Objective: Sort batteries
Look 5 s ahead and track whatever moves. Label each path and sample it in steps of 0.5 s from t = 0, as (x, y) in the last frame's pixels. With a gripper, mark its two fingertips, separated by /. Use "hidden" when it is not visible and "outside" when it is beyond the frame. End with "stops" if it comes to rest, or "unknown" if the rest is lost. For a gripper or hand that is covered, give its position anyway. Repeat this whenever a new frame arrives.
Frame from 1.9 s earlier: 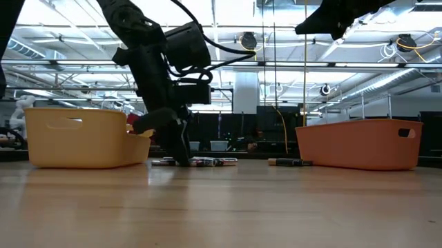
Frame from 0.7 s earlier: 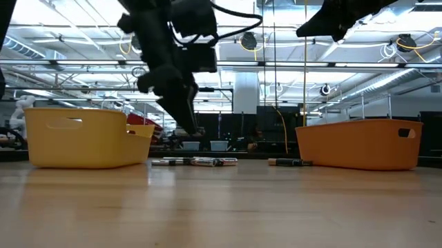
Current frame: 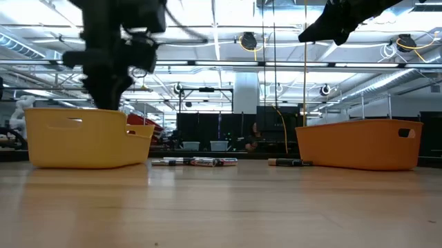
robot's left gripper: (113, 123)/(110, 123) (131, 118)/(129, 121) (168, 135)/(167, 137) (174, 152)/(172, 154) (179, 160)/(177, 163) (180, 149)/(179, 152) (177, 154)/(176, 156) (177, 154)/(176, 156) (182, 144)/(181, 146) (187, 127)/(186, 129) (193, 151)/(190, 155)

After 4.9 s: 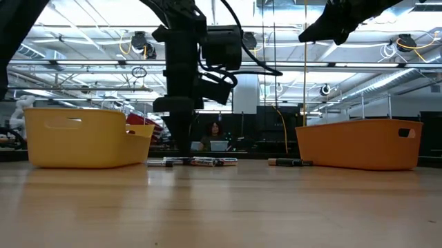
yellow plastic basket: (88, 138) (88, 138) (88, 138) (88, 138) (88, 138) (88, 138) (92, 136) (96, 133) (91, 136) (86, 138) (86, 138)
robot's left gripper: (188, 151)/(185, 155) (204, 150)/(200, 154) (202, 164)/(196, 168) (196, 168)/(195, 169) (163, 108)/(161, 108) (134, 120)/(131, 121) (159, 133)/(155, 134) (161, 159)/(156, 161) (156, 155)/(151, 156) (172, 147)/(169, 149) (179, 156)/(177, 158)

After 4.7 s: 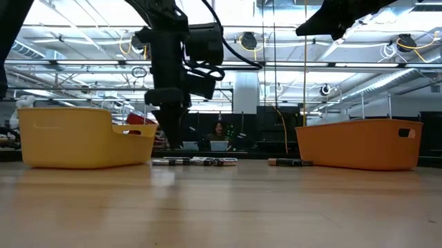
silver and black battery: (164, 163) (163, 164) (162, 165) (190, 167) (217, 169) (246, 171) (278, 173) (316, 176) (362, 179) (365, 178) (266, 108)
robot's left gripper: (178, 146)/(176, 148) (176, 166)/(174, 169) (181, 164)/(180, 166) (143, 95)/(141, 95) (186, 91)/(189, 86) (235, 133)/(244, 128) (251, 142)/(262, 144) (227, 128)/(234, 133) (198, 97)/(205, 97) (201, 99)/(207, 97) (210, 78)/(216, 82)
robot's right gripper: (296, 32)/(296, 33) (296, 32)/(296, 33) (296, 33)/(296, 33) (296, 34)/(296, 35) (291, 37)/(292, 37) (293, 40)/(293, 40) (293, 56)/(293, 56) (325, 121)/(320, 122) (388, 175)/(345, 168) (371, 188)/(367, 187) (259, 102)/(259, 102)

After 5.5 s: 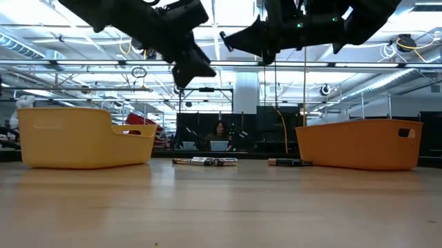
silver and black battery: (226, 41) (219, 34) (217, 45) stops
robot's left gripper: (211, 60)/(216, 72) (223, 33)/(230, 44) (221, 36)/(225, 53) (221, 37)/(225, 61) (222, 44)/(224, 60) (224, 39)/(227, 60) (226, 38)/(228, 55) (222, 40)/(223, 59) (222, 47)/(223, 55) (224, 42)/(225, 59) (226, 39)/(227, 59)
robot's right gripper: (225, 39)/(226, 39) (218, 32)/(218, 33) (217, 45)/(217, 45) stops

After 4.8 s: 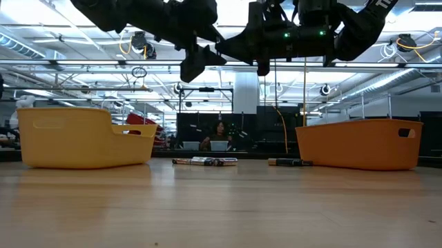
silver and black battery: (218, 48) (218, 48) (218, 48) (214, 50) (206, 55) (167, 67) hidden hidden hidden hidden hidden
robot's left gripper: (225, 39)/(227, 59) (227, 41)/(227, 57) (227, 42)/(227, 58) (227, 42)/(228, 58) (219, 44)/(220, 60) (172, 64)/(172, 76) (137, 81)/(141, 83) (163, 94)/(170, 90) (195, 123)/(197, 128) (207, 127)/(207, 133) (199, 140)/(199, 144)
robot's right gripper: (217, 48)/(217, 48) (217, 48)/(217, 48) (217, 49)/(217, 49) (214, 46)/(218, 54) (229, 38)/(232, 47) (256, 36)/(259, 42) (256, 37)/(260, 44) (256, 38)/(260, 44) (258, 41)/(258, 48) (261, 56)/(261, 61) (259, 52)/(260, 57)

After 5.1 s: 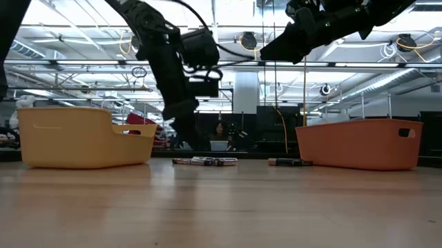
silver and black battery: (183, 161) (183, 161) (183, 161) (183, 161) (183, 161) (183, 162) (185, 137) hidden hidden hidden hidden
robot's left gripper: (199, 146)/(198, 150) (204, 148)/(204, 154) (203, 151)/(203, 155) (174, 150)/(173, 155) (184, 149)/(177, 155) (177, 171)/(173, 174) (172, 151)/(172, 152) (96, 120)/(93, 120) (105, 121)/(98, 124) (183, 121)/(180, 123) (204, 136)/(202, 139)
robot's right gripper: (259, 52)/(260, 57) (259, 51)/(259, 56) (259, 52)/(260, 57) (259, 51)/(260, 57) (259, 51)/(260, 57) (259, 50)/(259, 56) (259, 51)/(260, 57) (260, 53)/(260, 58) (260, 54)/(261, 59) (260, 51)/(260, 57) (277, 46)/(275, 52)

